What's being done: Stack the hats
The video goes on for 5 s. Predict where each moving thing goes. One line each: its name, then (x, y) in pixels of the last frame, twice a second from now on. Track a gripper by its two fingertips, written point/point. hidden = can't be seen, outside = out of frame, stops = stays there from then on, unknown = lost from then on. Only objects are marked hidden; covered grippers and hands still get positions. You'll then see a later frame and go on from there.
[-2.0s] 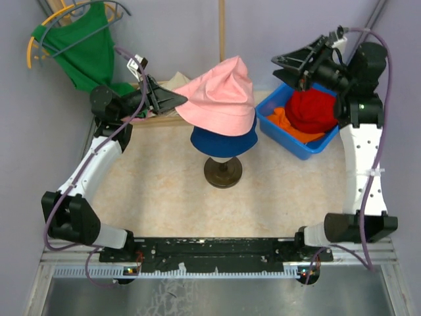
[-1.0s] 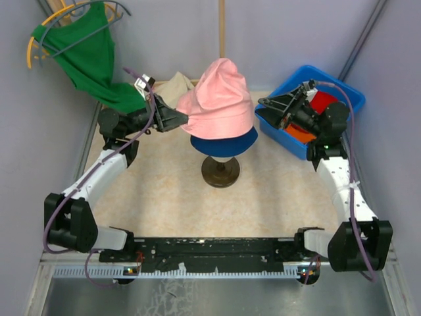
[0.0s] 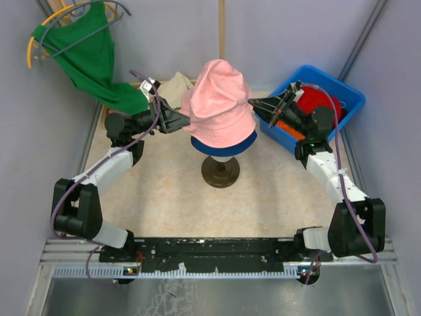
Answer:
blue bucket hat: (223, 122) (221, 121) (219, 116) (218, 115) (218, 115) (218, 115) (219, 115) stops
robot's left gripper: (194, 121)/(194, 121) (188, 118)/(188, 118) (192, 104)/(192, 104) (190, 99)/(189, 97) (166, 99)/(164, 97) (167, 107)/(165, 103) (190, 120)/(189, 114) (191, 119)/(192, 112) (191, 114)/(192, 107) (174, 107)/(175, 99) (176, 124)/(173, 113)
robot's right gripper: (248, 101)/(248, 101) (252, 109)/(252, 109) (248, 118)/(248, 118) (246, 121)/(246, 122) (265, 116)/(267, 123) (263, 89)/(262, 96) (255, 74)/(252, 81) (248, 74)/(244, 81) (244, 75)/(241, 80) (245, 87)/(245, 87) (247, 89)/(247, 89)

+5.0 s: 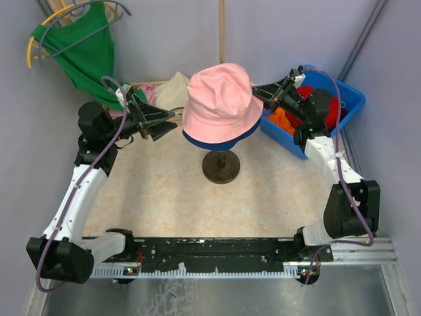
robot's left gripper: (177, 124)/(175, 114) (185, 128)/(183, 117) (188, 130)/(187, 119) (190, 118)/(189, 115) (190, 122)/(190, 122) (191, 138)/(191, 138) (172, 120)/(172, 114) (172, 97)/(172, 90) (176, 83)/(175, 77) (184, 84)/(183, 79) (184, 85)/(183, 80)
robot's right gripper: (247, 89)/(247, 89) (248, 89)/(248, 89) (248, 89)/(248, 89) (248, 90)/(248, 90) (250, 97)/(250, 97) (250, 103)/(250, 103) (249, 103)/(251, 109) (264, 107)/(267, 115) (266, 130)/(265, 138) (241, 134)/(242, 142) (241, 131)/(241, 134)

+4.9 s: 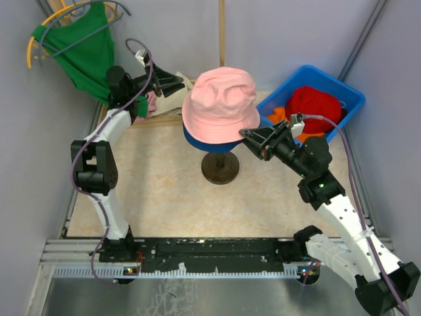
robot's left gripper: (184, 85)/(183, 79) (185, 96)/(183, 91) (182, 100)/(179, 93) (189, 111)/(187, 104) (187, 108)/(185, 100) (193, 106)/(189, 98) (193, 109)/(193, 107) (193, 114)/(192, 112) (193, 110)/(190, 105) (183, 109)/(181, 103) (176, 121)/(178, 116)
robot's right gripper: (241, 130)/(241, 135) (248, 130)/(248, 130) (249, 122)/(249, 122) (248, 120)/(248, 120) (247, 120)/(247, 120) (247, 120)/(247, 120) (247, 120)/(247, 120) (248, 128)/(248, 128) (247, 125)/(247, 125) (252, 126)/(255, 131) (290, 110)/(301, 119)

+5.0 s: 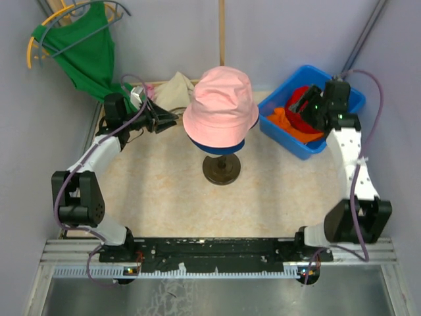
red bucket hat: (313, 109) (313, 109) (313, 112) (312, 111) (310, 95) (305, 64) (286, 41) (268, 44) (236, 53) (224, 67) (230, 62)
robot's left gripper: (176, 122)/(177, 116) (170, 126)/(172, 120) (165, 127)/(166, 121) (164, 129)/(166, 123) (164, 128)/(165, 122) (162, 123)/(163, 117) (163, 127)/(164, 122) (163, 128)/(164, 123) stops
robot's right gripper: (291, 108)/(303, 117) (302, 101)/(315, 105) (298, 100)/(310, 103) (303, 105)/(306, 106) (309, 97)/(309, 97) (317, 46)/(317, 46) (302, 2)/(302, 2) outside (241, 13)/(241, 13) (228, 35)/(228, 35) (236, 23)/(236, 23)

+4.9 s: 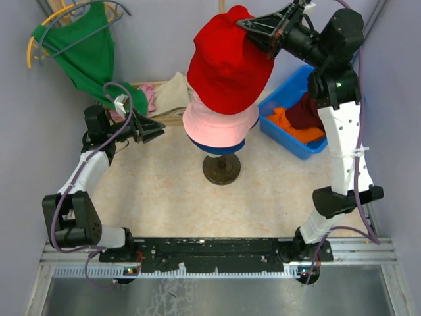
red bucket hat: (231, 61) (220, 78) (221, 87) (222, 96) (223, 100) stops
robot's left gripper: (164, 131)/(165, 126) (165, 131)/(165, 126) (164, 125)/(163, 119) (161, 105)/(157, 98) (182, 97)/(178, 89) (194, 91)/(190, 83) (194, 89)/(188, 81) (196, 94)/(191, 87) (194, 92)/(194, 92) (190, 94)/(190, 94) (190, 96)/(190, 96)
robot's right gripper: (235, 24)/(235, 24) (225, 41)/(225, 41) (233, 65)/(233, 65) (244, 65)/(244, 77) (258, 59)/(257, 73) (263, 61)/(261, 74) (262, 66)/(260, 80) (262, 69)/(260, 83) (261, 74)/(260, 88) (268, 78)/(267, 90) (265, 94)/(264, 104)

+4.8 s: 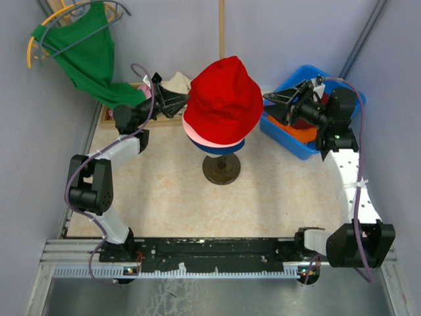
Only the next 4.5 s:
red bucket hat: (224, 101) (224, 101) (224, 101) (224, 102) (225, 103) (225, 105) (225, 110) stops
robot's left gripper: (190, 96)/(190, 96) (191, 96)/(191, 96) (191, 97)/(191, 97) (191, 97)/(191, 97) (192, 100)/(192, 100) (193, 106)/(193, 106) (193, 109)/(193, 109) (192, 112)/(192, 112) (191, 111)/(191, 111) (191, 115)/(190, 114)
robot's right gripper: (265, 95)/(264, 105) (262, 87)/(260, 96) (260, 87)/(258, 91) (252, 87)/(252, 87) (262, 92)/(262, 92) (262, 98)/(262, 98) (261, 106)/(261, 106) (260, 110)/(260, 110) (264, 107)/(264, 112) (276, 105)/(276, 112)

